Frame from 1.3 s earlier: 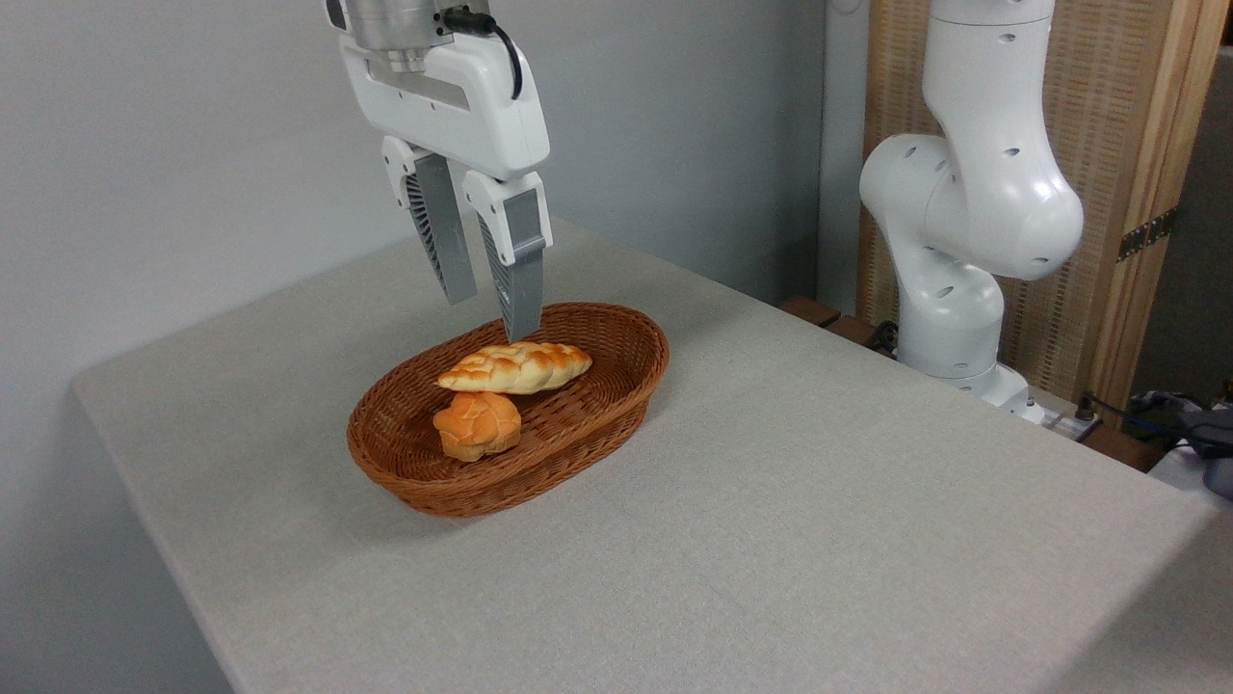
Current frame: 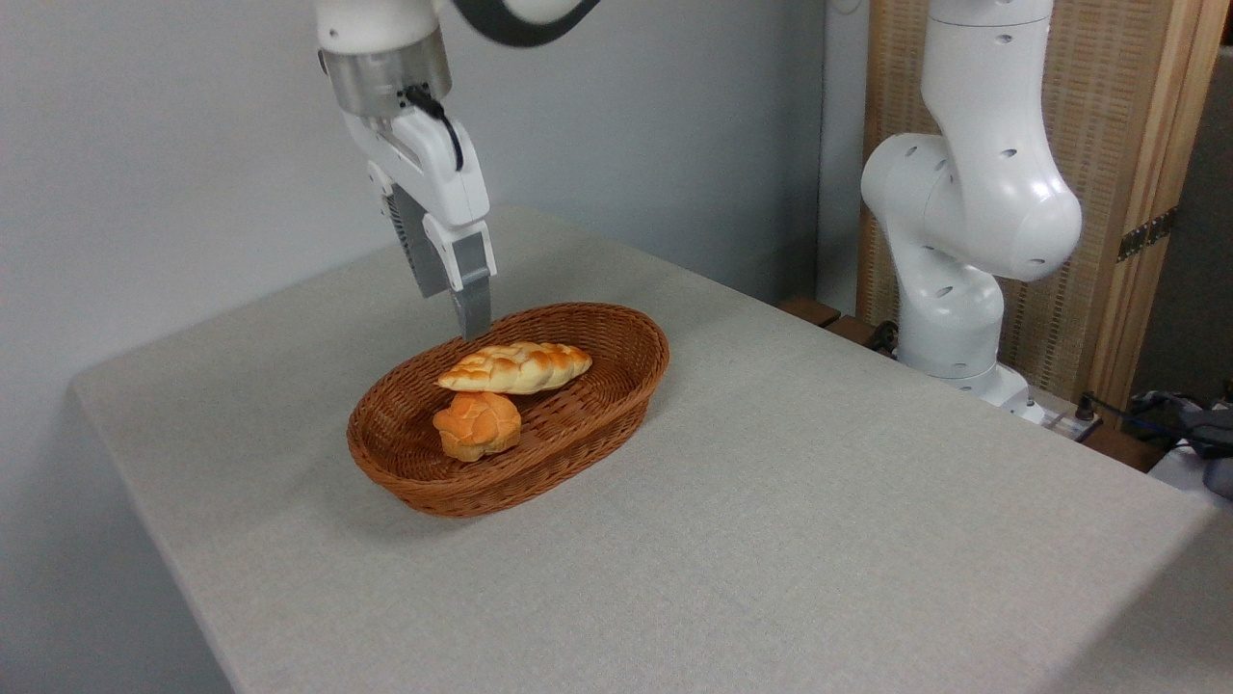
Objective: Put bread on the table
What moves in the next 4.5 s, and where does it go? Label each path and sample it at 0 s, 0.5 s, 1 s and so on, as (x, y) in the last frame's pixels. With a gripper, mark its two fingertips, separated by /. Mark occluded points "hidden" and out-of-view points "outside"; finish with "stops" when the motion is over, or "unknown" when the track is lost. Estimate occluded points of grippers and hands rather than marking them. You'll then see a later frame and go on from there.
long golden bread roll: (514, 368) (514, 368) (514, 368) (514, 368) (513, 365) (504, 347) (534, 425) (543, 510) (524, 598) (545, 639)
robot gripper: (435, 295)/(474, 337) (466, 328)/(503, 367) (492, 356)/(525, 391) (495, 363)/(518, 388) (496, 364)/(511, 382) (490, 344)/(507, 362) (522, 420)/(544, 444) (530, 503)/(555, 532) (507, 505)/(554, 560) (486, 444)/(546, 506)

